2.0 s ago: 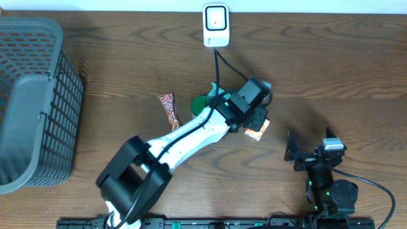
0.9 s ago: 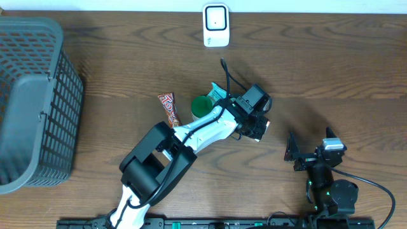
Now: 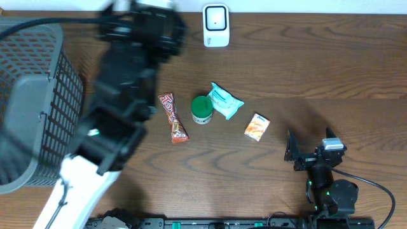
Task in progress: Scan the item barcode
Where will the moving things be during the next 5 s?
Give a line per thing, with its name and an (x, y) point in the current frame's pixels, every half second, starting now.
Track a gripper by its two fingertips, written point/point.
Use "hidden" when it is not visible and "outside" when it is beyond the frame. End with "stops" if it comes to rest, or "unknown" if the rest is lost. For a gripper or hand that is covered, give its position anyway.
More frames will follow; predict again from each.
robot's left gripper: outside/(154, 4) (38, 17)/(94, 21) (60, 18)/(112, 29) (53, 22)/(109, 33) (47, 27)/(105, 38) stops
robot's right gripper: (290, 131)/(325, 128) (289, 130)/(321, 129) (270, 111)/(299, 114) (220, 97)/(239, 102) (203, 95)/(230, 112) (191, 94)/(216, 111) (190, 102)/(215, 119) (186, 111)/(210, 127) (192, 115)/(207, 125) (197, 117)/(214, 125) (198, 115)/(216, 120)

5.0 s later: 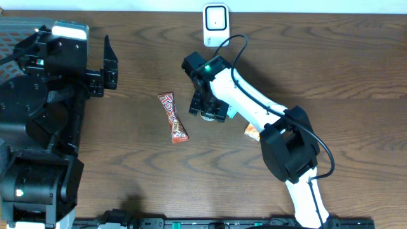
white jar with green lid: (209, 107) (201, 111) (200, 111) (202, 110) (203, 110) hidden (204, 110) (204, 110) (205, 111) (206, 112) (207, 114)
robot's right gripper: (198, 115)/(216, 120) (183, 122)/(207, 126) (188, 116)/(214, 123) (192, 110)/(218, 120) (194, 106)/(218, 119) (191, 121)/(216, 124) (195, 131)/(224, 128) (189, 113)/(218, 121) (198, 99)/(220, 117) (200, 109)/(215, 125) (199, 113)/(214, 123)

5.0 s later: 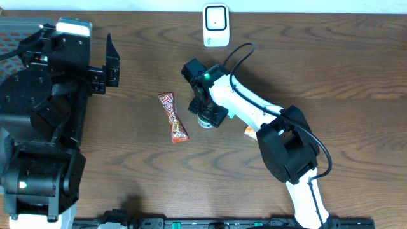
white jar with green lid: (207, 114) (204, 115) (203, 116) (205, 115) (203, 117) (208, 113) (219, 103) (229, 91) (240, 79) (249, 25) (228, 11)
robot's left gripper: (50, 26)/(107, 37) (50, 26)/(107, 37) (50, 26)/(107, 37) (50, 26)/(107, 37) (50, 26)/(107, 37) (50, 26)/(107, 37) (50, 26)/(107, 37) (50, 25)/(107, 36) (54, 32)/(109, 43) (73, 72)/(119, 85) (74, 78)/(120, 91)
robot's right gripper: (199, 113)/(214, 123) (191, 120)/(214, 122) (190, 119)/(217, 120) (194, 120)/(218, 123) (193, 121)/(210, 125) (195, 114)/(210, 122) (207, 97)/(219, 107) (218, 87)/(230, 92) (229, 81)/(248, 83) (234, 30)/(256, 30) (219, 10)/(239, 8)

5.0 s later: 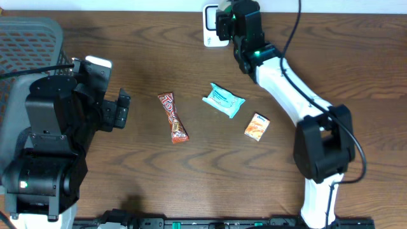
white jar with green lid: (228, 11) (225, 11) (225, 12) hidden hidden hidden hidden (400, 127) stops
robot's right gripper: (219, 10)/(239, 8) (216, 7)/(235, 2) (216, 9)/(235, 4) (229, 7)/(249, 1) (318, 38)/(341, 37) (381, 72)/(398, 86) (391, 110)/(403, 126) (396, 118)/outside outside (347, 52)/(368, 77) (246, 79)/(277, 84)

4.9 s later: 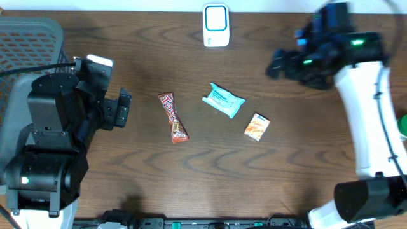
teal wipes packet: (225, 101) (225, 101) (224, 100) (223, 99) (223, 99) (228, 101) (248, 110) hidden (277, 93) (257, 106) (236, 119)
robot's right gripper: (261, 73)/(293, 80) (220, 100)/(246, 107) (212, 104)/(234, 116) (212, 102)/(230, 115) (220, 98)/(235, 110) (231, 105)/(231, 105) (286, 101)/(286, 101) (297, 99)/(297, 99) (295, 92)/(295, 92) (244, 114)/(247, 112) (209, 147)/(216, 141)

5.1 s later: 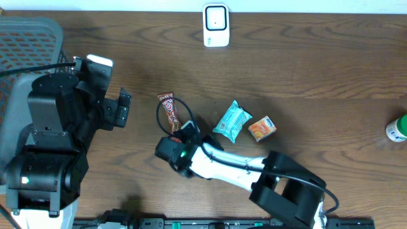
robot's right gripper: (211, 144)/(212, 144) (225, 119)/(225, 119) (223, 133)/(223, 133) (220, 119)/(220, 119) (231, 128)/(231, 128) (227, 119)/(227, 119) (225, 126)/(225, 126) (216, 111)/(240, 110) (224, 134)/(249, 139) (221, 121)/(242, 132) (226, 119)/(244, 130)

